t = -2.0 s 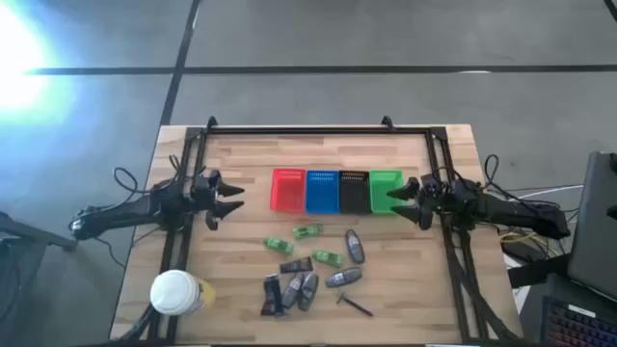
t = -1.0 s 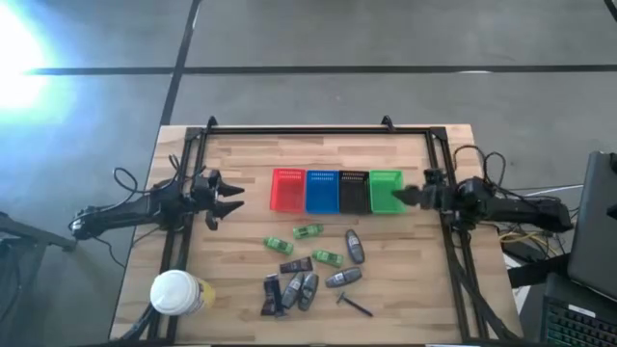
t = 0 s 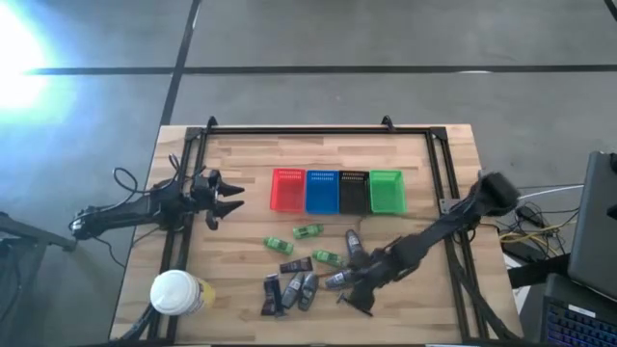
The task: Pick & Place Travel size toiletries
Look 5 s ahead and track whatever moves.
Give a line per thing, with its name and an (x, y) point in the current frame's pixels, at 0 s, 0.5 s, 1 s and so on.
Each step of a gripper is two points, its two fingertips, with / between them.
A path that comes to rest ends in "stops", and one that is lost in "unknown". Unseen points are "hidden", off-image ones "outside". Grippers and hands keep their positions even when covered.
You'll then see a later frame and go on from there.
black razor: (354, 304) hidden hidden hidden hidden (392, 198) (389, 196) hidden (387, 196) stops
robot's right gripper: (356, 298)/(364, 282) (350, 315)/(355, 297) (353, 309)/(358, 297) (357, 303)/(357, 303) (377, 231)/(377, 231) (387, 193)/(387, 193) (380, 190)/(391, 188) (371, 215)/(382, 205) (353, 250)/(368, 241) (349, 257)/(366, 245) (354, 258)/(363, 252)

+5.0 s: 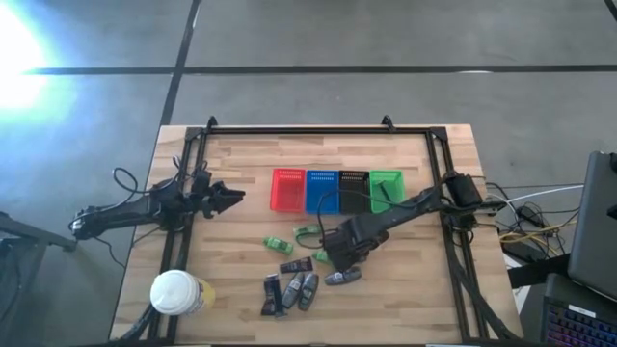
gray bottle: (356, 247) hidden hidden hidden (354, 189) (354, 189) (353, 189) (353, 189) hidden hidden hidden
robot's right gripper: (354, 258)/(363, 252) (346, 225)/(356, 223) (321, 191)/(330, 191) (348, 197)/(358, 196) (344, 199)/(363, 194) (362, 277)/(357, 254) (355, 285)/(351, 263) (351, 289)/(350, 277) (362, 231)/(371, 226) (354, 197)/(367, 198) (344, 196)/(355, 192)

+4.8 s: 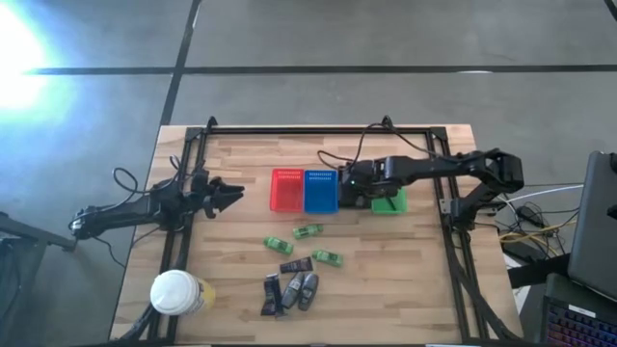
green bottle: (279, 245) (279, 245) (279, 245) (279, 245) (279, 245) (281, 244) (278, 201) (285, 190) (294, 191) stops
robot's left gripper: (244, 190)/(244, 195) (242, 183)/(242, 184) (250, 206)/(249, 217) (262, 221)/(258, 236) (278, 234)/(273, 250) (278, 241)/(275, 253) (279, 209)/(285, 215) (286, 189)/(295, 191) (292, 205)/(298, 221) (271, 267)/(266, 288) (282, 245)/(277, 266)
robot's right gripper: (350, 196)/(362, 195) (343, 216)/(353, 207) (352, 232)/(360, 221) (367, 232)/(375, 218) (371, 225)/(377, 207) (371, 222)/(377, 205) (378, 208)/(385, 196) (378, 205)/(389, 194) (378, 207)/(389, 193) (378, 211)/(388, 197) (379, 214)/(386, 200)

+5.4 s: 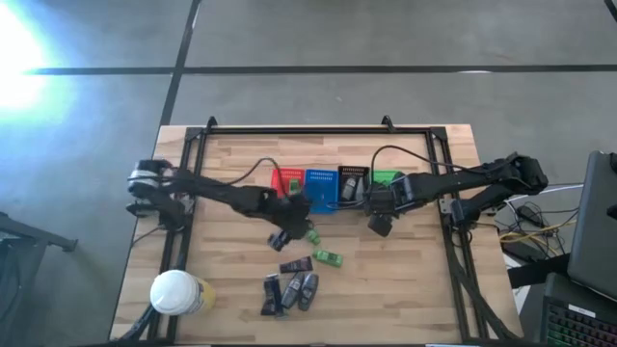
green bottle: (308, 232) hidden hidden (286, 187) (280, 191) stops
green bottle: (328, 258) (328, 258) (328, 258) (328, 258) (328, 258) (328, 258) hidden hidden (300, 184) (296, 178) (293, 177)
robot's left gripper: (311, 222)/(301, 237) (310, 229)/(300, 240) (291, 226)/(289, 233) (284, 180)/(290, 182) (279, 176)/(291, 182) (273, 199)/(276, 213) (264, 211)/(262, 226) (268, 205)/(265, 221) (278, 168)/(275, 178) (297, 164)/(293, 174) (307, 169)/(303, 180)
robot's right gripper: (378, 214)/(387, 199) (377, 214)/(387, 198) (378, 212)/(387, 197) (375, 213)/(386, 200) (355, 237)/(362, 218) (335, 271)/(340, 251) (331, 270)/(335, 256) (313, 237)/(316, 233) (300, 197)/(305, 192) (296, 189)/(300, 184) (294, 189)/(298, 184)

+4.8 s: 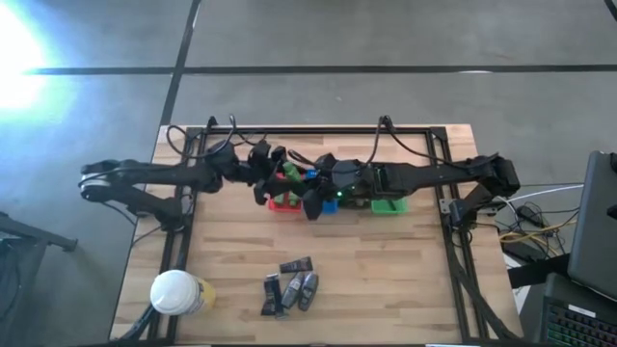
green bottle: (294, 176) (292, 177) (280, 178) (286, 192) stops
dark navy tube: (297, 266) (297, 266) (297, 266) (297, 266) (297, 266) (297, 266) (297, 266) (297, 266) (297, 266) (299, 257) (311, 218)
robot's left gripper: (306, 168)/(301, 181) (305, 170)/(303, 177) (284, 171)/(290, 175) (285, 175)/(293, 180) (275, 201)/(275, 213) (253, 229)/(252, 242) (261, 228)/(260, 240) (281, 247)/(281, 260) (289, 253)/(290, 273) (288, 258)/(288, 268) (304, 206)/(310, 208)
robot's right gripper: (294, 188)/(298, 184) (296, 191)/(301, 185) (332, 194)/(347, 186) (329, 200)/(347, 191) (333, 208)/(349, 195) (321, 257)/(325, 235) (318, 251)/(322, 232) (360, 242)/(364, 224) (375, 236)/(378, 219) (374, 234)/(379, 215) (373, 221)/(383, 204)

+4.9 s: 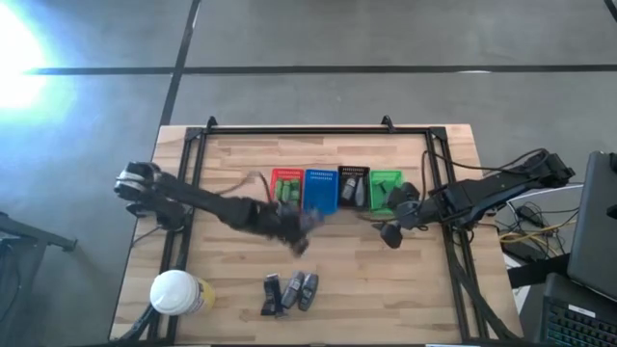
dark navy tube: (308, 223) (321, 197) (326, 193) stops
dark navy tube: (269, 299) (269, 299) (269, 299) (269, 299) (269, 299) hidden hidden hidden (319, 188) stops
robot's left gripper: (301, 227)/(305, 232) (318, 198)/(325, 198) (318, 203)/(333, 209) (260, 268)/(277, 279) (262, 292)/(279, 299) (259, 289)/(267, 294) (278, 254)/(283, 255) (315, 184)/(320, 185) (316, 182)/(322, 184) (299, 201)/(310, 210) (302, 189)/(314, 198)
robot's right gripper: (373, 226)/(382, 207) (372, 217)/(382, 202) (373, 220)/(382, 205) (373, 222)/(382, 204) (373, 221)/(382, 204) (373, 221)/(381, 205) (374, 220)/(382, 205) (378, 214)/(386, 199) (377, 214)/(387, 199) (377, 215)/(387, 198) (374, 218)/(384, 201)

